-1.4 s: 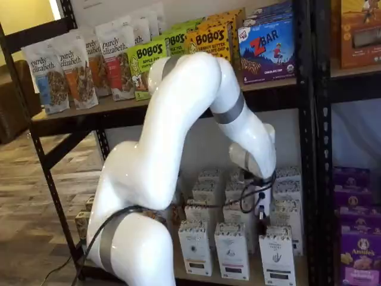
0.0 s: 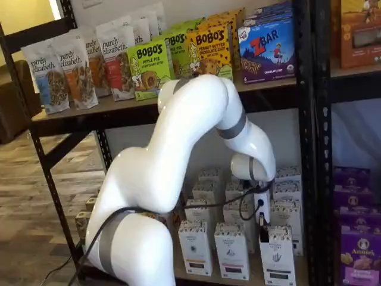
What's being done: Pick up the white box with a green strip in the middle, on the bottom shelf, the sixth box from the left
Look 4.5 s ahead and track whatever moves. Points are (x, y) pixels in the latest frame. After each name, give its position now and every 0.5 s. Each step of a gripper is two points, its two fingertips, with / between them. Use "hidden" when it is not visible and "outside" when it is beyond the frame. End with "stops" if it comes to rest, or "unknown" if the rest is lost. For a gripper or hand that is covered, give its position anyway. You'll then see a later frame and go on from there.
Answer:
white box with green strip: (277, 256) (277, 256) (277, 256) (277, 256) (277, 256) (277, 256) (275, 257) (267, 257) (254, 253) (245, 248)
gripper: (265, 239)/(266, 221) (269, 244)/(270, 226) (271, 247)/(271, 230) (271, 251)/(271, 233) (271, 250)/(271, 236) (271, 249)/(272, 237) (270, 249)/(270, 239) (262, 250)/(263, 240) (247, 246)/(249, 236) (232, 232)/(234, 222)

